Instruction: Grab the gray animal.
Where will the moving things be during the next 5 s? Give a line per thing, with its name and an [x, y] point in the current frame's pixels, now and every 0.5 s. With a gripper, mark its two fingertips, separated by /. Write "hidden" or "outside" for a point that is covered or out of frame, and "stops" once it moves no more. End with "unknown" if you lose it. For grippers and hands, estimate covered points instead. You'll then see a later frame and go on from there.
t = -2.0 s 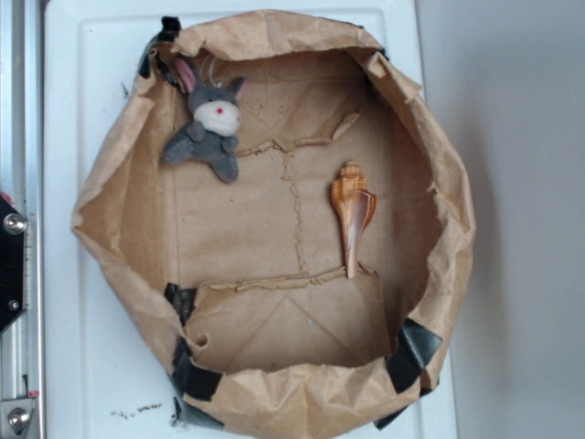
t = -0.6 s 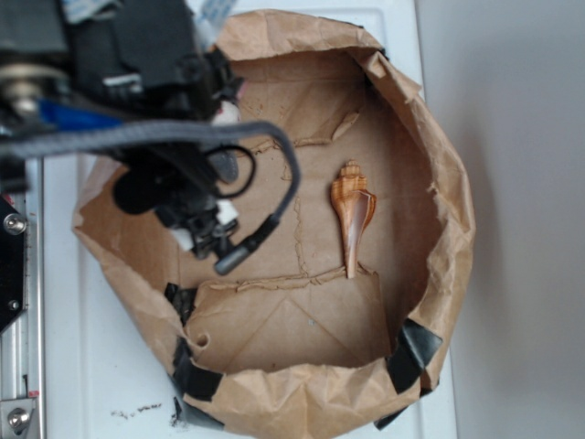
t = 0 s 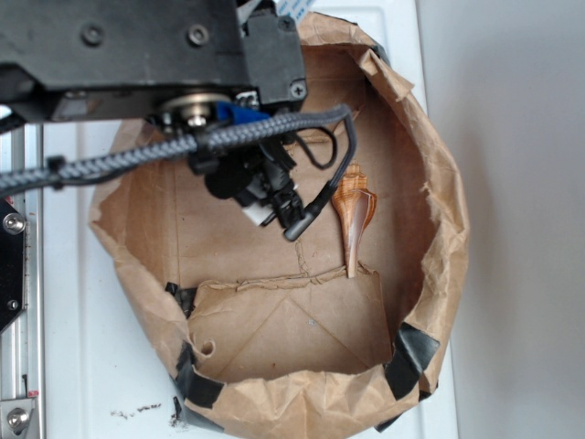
black robot gripper: [196, 135]/[270, 207] [193, 138]/[267, 209] [190, 141]/[264, 212] [251, 120]/[324, 190] [246, 125]/[318, 194] [219, 130]/[291, 198] [204, 130]/[276, 197] [212, 131]/[284, 197] [225, 135]/[297, 203] [238, 138]/[311, 206] [251, 128]/[324, 195]

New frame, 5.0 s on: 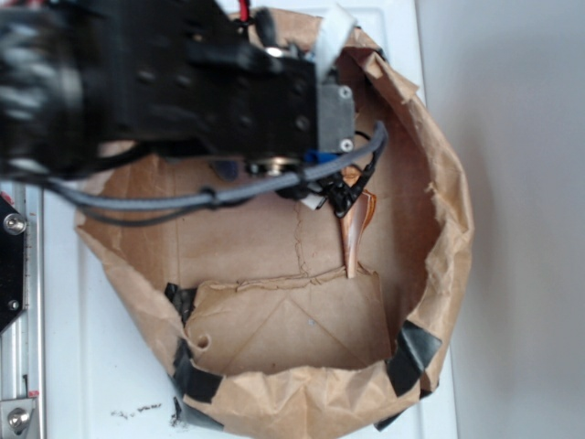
black robot gripper: [251, 128]/[324, 195] [248, 116]/[319, 180] [218, 123]/[289, 189] [192, 120]/[263, 185] [190, 128]/[260, 190] [183, 139]/[253, 198] [176, 141]/[246, 200] [171, 150]/[242, 211] [174, 177]/[248, 244] [184, 184]/[259, 254] [190, 168]/[264, 237]

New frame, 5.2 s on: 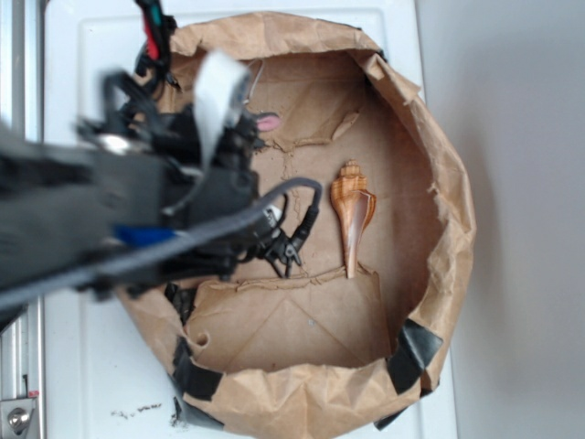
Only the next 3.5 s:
gray plush bunny: [213, 124] [213, 124] [215, 124] [217, 124] [219, 126] [227, 127] [238, 125] [242, 124]
black robot gripper: [192, 162]/[266, 230] [223, 171]/[295, 232] [229, 170]/[300, 234] [216, 143]/[286, 209] [205, 115]/[273, 181] [206, 103]/[272, 165] [216, 102]/[277, 157] [223, 104]/[276, 152]

